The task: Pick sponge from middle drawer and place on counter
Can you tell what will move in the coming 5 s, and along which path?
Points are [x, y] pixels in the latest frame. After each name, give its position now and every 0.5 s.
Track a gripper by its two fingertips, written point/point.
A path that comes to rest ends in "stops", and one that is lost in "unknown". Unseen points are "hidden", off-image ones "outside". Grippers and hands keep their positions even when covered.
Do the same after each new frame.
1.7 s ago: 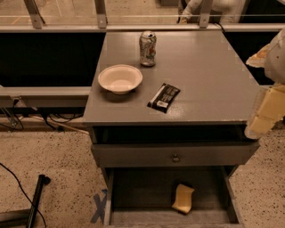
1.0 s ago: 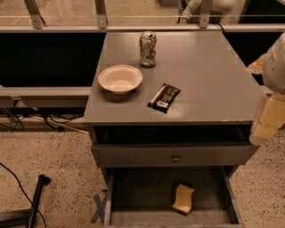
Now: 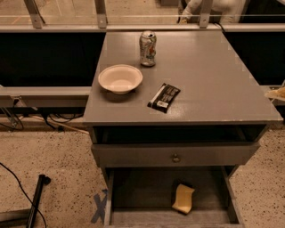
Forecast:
robot gripper with yellow fingers: [265, 95]/[283, 162] [246, 115]/[283, 179] [232, 128]/[281, 189] [220, 137]/[276, 197] [209, 147]/[270, 205] [208, 145]/[264, 200] [197, 151]/[253, 197] [183, 165]/[239, 198] [175, 180]/[228, 204] [173, 187]/[225, 209] [172, 187]/[224, 206]

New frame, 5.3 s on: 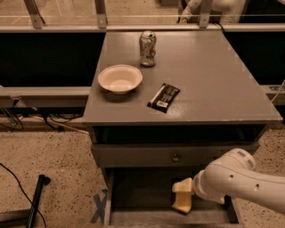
robot gripper with yellow fingers: [173, 188]/[222, 203] [173, 189]/[221, 201] [173, 190]/[218, 201] [173, 191]/[217, 203] [173, 191]/[215, 203] [173, 192]/[212, 202] [175, 194]/[207, 202] [175, 195]/[206, 205] [175, 196]/[205, 206] [179, 197]/[197, 204] [179, 195]/[191, 200]

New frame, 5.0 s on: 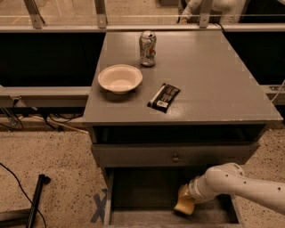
yellow sponge: [185, 200] [188, 198] [198, 202] [205, 197] [207, 194] [208, 188] [212, 172] [220, 165] [228, 156] [235, 146] [234, 132]
robot gripper with yellow fingers: [179, 195]/[191, 200] [183, 193]/[191, 199] [193, 196]/[200, 203] [199, 191]/[205, 198] [200, 188]/[207, 195] [202, 181]/[208, 188] [207, 165]/[213, 172] [216, 158]/[222, 166] [224, 149]/[230, 157] [232, 139]/[238, 147] [230, 126]/[236, 133]

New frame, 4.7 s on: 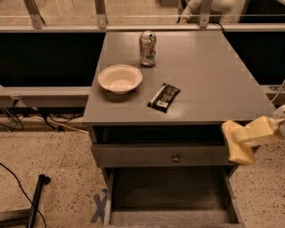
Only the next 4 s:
yellow sponge: [237, 142] [233, 127] [228, 112] [226, 101] [224, 91] [223, 90] [222, 89] [220, 90] [218, 94]
robot gripper with yellow fingers: [234, 135]/[240, 143] [228, 121]/[234, 128] [222, 106]/[228, 113] [219, 95]/[226, 102] [217, 85]/[224, 93] [216, 84]/[223, 92] [215, 83]/[222, 91] [211, 84]/[222, 92] [203, 84]/[224, 95]

